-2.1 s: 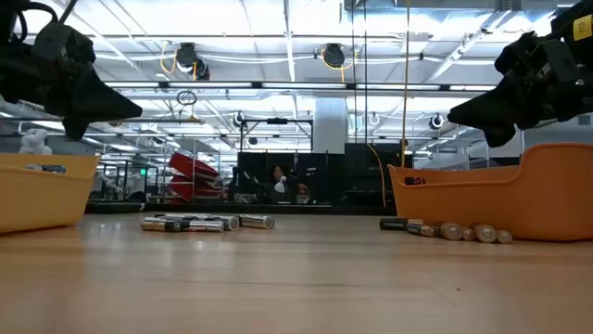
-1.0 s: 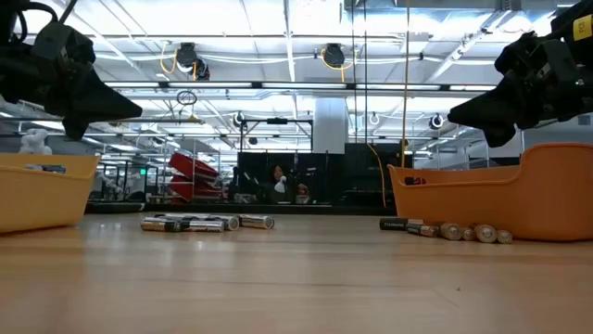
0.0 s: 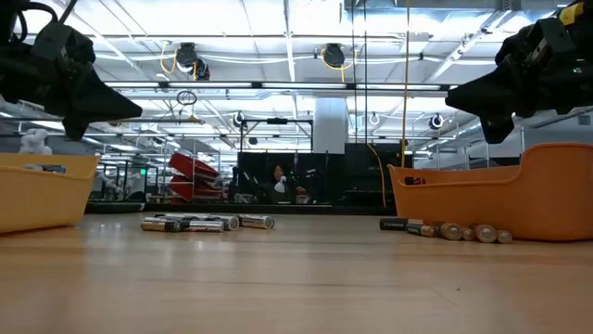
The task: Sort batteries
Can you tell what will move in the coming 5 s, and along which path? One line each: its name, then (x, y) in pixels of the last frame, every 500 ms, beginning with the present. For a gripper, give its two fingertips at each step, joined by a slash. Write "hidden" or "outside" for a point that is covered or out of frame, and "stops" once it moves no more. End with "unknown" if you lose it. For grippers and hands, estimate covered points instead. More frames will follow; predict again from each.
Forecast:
yellow plastic bin: (39, 192) (39, 192) (39, 192) (39, 192) (39, 192) (40, 191) (42, 189) (44, 188) (55, 186) (65, 185) (65, 185)
robot's left gripper: (140, 111)/(140, 109) (140, 111)/(140, 109) (142, 105)/(142, 105) (144, 100)/(145, 99) (149, 54)/(149, 52) (61, 105)/(59, 103) outside (60, 205)/(59, 205) (114, 194)/(114, 194) (86, 192)/(86, 193) (155, 142)/(155, 143)
robot's right gripper: (447, 95)/(445, 100) (448, 98)/(446, 104) (445, 99)/(443, 104) (427, 86)/(425, 91) (369, 72)/(364, 78) (364, 90)/(359, 93) (362, 111)/(358, 114) (362, 110)/(359, 113) (363, 118)/(362, 121) (362, 113)/(359, 116) (370, 171)/(359, 173)

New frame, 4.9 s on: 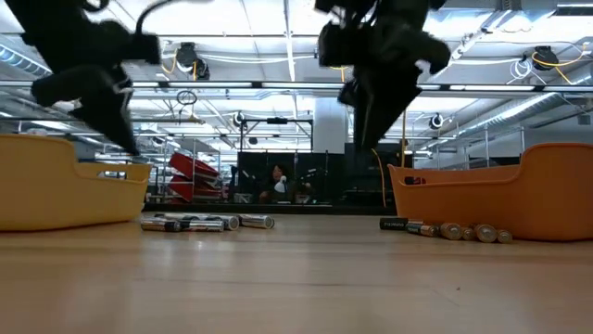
black and copper AA battery: (401, 224) (401, 224) (401, 224) (401, 224) (382, 220) (395, 114) hidden hidden hidden hidden hidden
robot's left gripper: (142, 150)/(142, 150) (168, 134)/(165, 139) (171, 136)/(169, 140) (171, 136)/(168, 141) (169, 138)/(166, 142) (182, 130)/(180, 130) (186, 118)/(184, 116) (188, 116)/(185, 115) (185, 115)/(181, 113) stops
robot's right gripper: (364, 150)/(356, 153) (398, 218)/(386, 216) (389, 221)/(381, 219) (391, 241)/(386, 238) (362, 216)/(361, 216) (446, 141)/(445, 142) (478, 201)/(477, 202) (445, 154)/(444, 155) (386, 151)/(372, 156) (425, 219)/(396, 211) (423, 232)/(393, 222)

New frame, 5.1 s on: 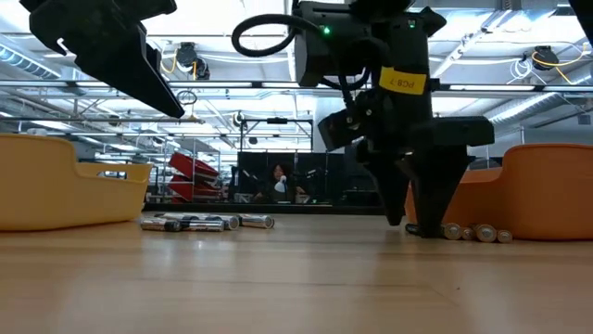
black and copper AAA battery: (501, 236) (506, 236) (511, 236) (513, 236) stops
robot's left gripper: (183, 114)/(178, 112) (183, 114)/(178, 112) (182, 115)/(177, 113) (182, 115)/(176, 113) (182, 115)/(177, 113) (181, 116)/(176, 114) (179, 115)/(174, 112) (178, 116)/(172, 113) (173, 119)/(165, 117) stops
robot's right gripper: (426, 235)/(395, 224) (436, 240)/(404, 229) (443, 239)/(419, 234) (439, 238)/(421, 235) (428, 235)/(410, 232) (416, 149)/(405, 151) (491, 194)/(476, 191) (490, 181)/(470, 179) (412, 143)/(395, 151) (464, 215)/(427, 213) (475, 242)/(434, 233)

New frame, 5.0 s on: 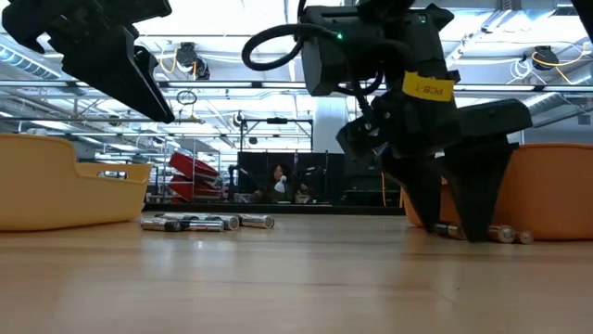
black and copper AA battery: (453, 230) (453, 230) (448, 216) (432, 149) (468, 149) (478, 172) hidden hidden hidden hidden hidden
black and copper AA battery: (493, 233) (493, 233) (493, 233) (493, 233) (493, 233) (493, 233) (493, 233) (493, 233) (493, 233) (495, 233) (506, 233)
black and copper AAA battery: (516, 237) (516, 237) (516, 237) (516, 237) (516, 237) (516, 237) (516, 237) (516, 237) (517, 237) (519, 237) (540, 237)
robot's left gripper: (173, 120)/(164, 118) (172, 120)/(164, 118) (172, 120)/(164, 118) (170, 126)/(160, 125) (189, 111)/(180, 107) (195, 150)/(180, 151) (198, 149)/(182, 148) (197, 148)/(181, 146) (197, 148)/(180, 147) (192, 153)/(175, 153) (192, 153)/(175, 153)
robot's right gripper: (475, 242)/(434, 233) (475, 252)/(445, 244) (470, 253)/(443, 247) (427, 135)/(413, 138) (482, 163)/(467, 161) (491, 175)/(472, 170) (427, 143)/(413, 148) (474, 213)/(443, 208) (475, 226)/(433, 216) (484, 229)/(443, 223) (489, 240)/(448, 232)

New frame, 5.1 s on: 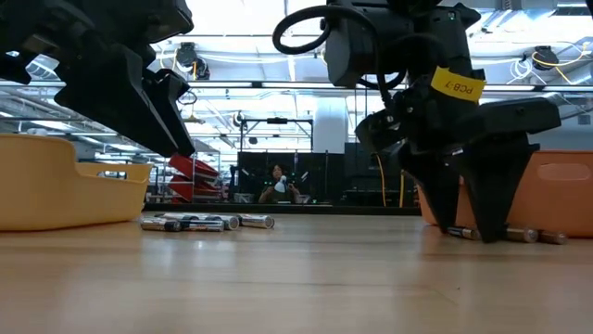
black and copper AAA battery: (465, 233) (461, 229) (459, 176) (477, 119) (496, 140) hidden hidden hidden hidden hidden hidden
black and copper AA battery: (508, 233) (508, 233) (508, 233) (508, 233) (508, 233) (508, 233) (508, 233) (497, 233) (468, 232) (439, 229) (407, 227)
black and copper AAA battery: (544, 237) (544, 237) (544, 237) (544, 237) (544, 237) (544, 237) (544, 237) (526, 237) (485, 235) (454, 233) (426, 231)
robot's left gripper: (192, 153)/(175, 153) (194, 152)/(177, 152) (209, 139)/(195, 137) (233, 128)/(221, 128) (248, 124)/(237, 125) (229, 85)/(222, 72) (186, 39)/(183, 10) (177, 46)/(173, 22) (173, 62)/(166, 45) stops
robot's right gripper: (487, 240)/(448, 233) (473, 248)/(455, 244) (454, 171)/(441, 171) (480, 112)/(473, 113) (497, 127)/(485, 125) (458, 96)/(427, 103) (580, 207)/(494, 200) (540, 233)/(481, 226) (495, 241)/(441, 232) (443, 238)/(397, 227) (412, 226)/(371, 213)

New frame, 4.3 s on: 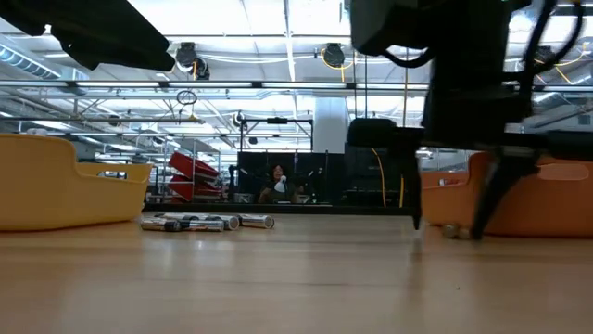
black and copper AA battery: (451, 230) (420, 228) (388, 226) (371, 225) (378, 225) (397, 212) (432, 178) (467, 145) (488, 124) hidden hidden
black and copper AAA battery: (465, 234) (437, 232) (410, 230) (397, 229) (402, 229) stops
robot's left gripper: (174, 62)/(167, 45) (172, 62)/(165, 43) (171, 63)/(163, 43) (166, 65)/(156, 45) (167, 67)/(157, 47) (167, 69)/(158, 50) (167, 69)/(158, 50) (171, 82)/(164, 69) (199, 98)/(198, 93) (206, 106)/(204, 102) (199, 97)/(198, 86)
robot's right gripper: (459, 239)/(411, 229) (414, 231)/(372, 218) (355, 187)/(324, 172) (371, 194)/(336, 186) (383, 214)/(356, 209) (389, 233)/(373, 230) (375, 225)/(372, 224) (398, 134)/(396, 134) (511, 158)/(509, 158) (506, 164)/(499, 164) (404, 114)/(398, 120)

